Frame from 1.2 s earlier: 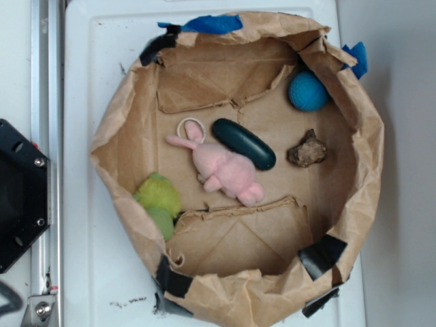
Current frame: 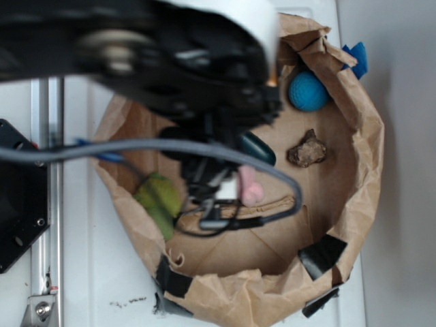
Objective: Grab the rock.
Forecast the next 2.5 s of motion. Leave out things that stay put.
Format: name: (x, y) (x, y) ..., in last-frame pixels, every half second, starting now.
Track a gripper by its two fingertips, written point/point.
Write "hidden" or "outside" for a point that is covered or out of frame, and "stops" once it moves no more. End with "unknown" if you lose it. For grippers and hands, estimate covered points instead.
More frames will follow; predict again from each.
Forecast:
robot's right gripper: (223, 109)/(220, 194) (261, 127)/(256, 192) (295, 148)/(290, 208) (310, 150)/(306, 209) (316, 157)/(312, 207) (305, 160)/(304, 200)

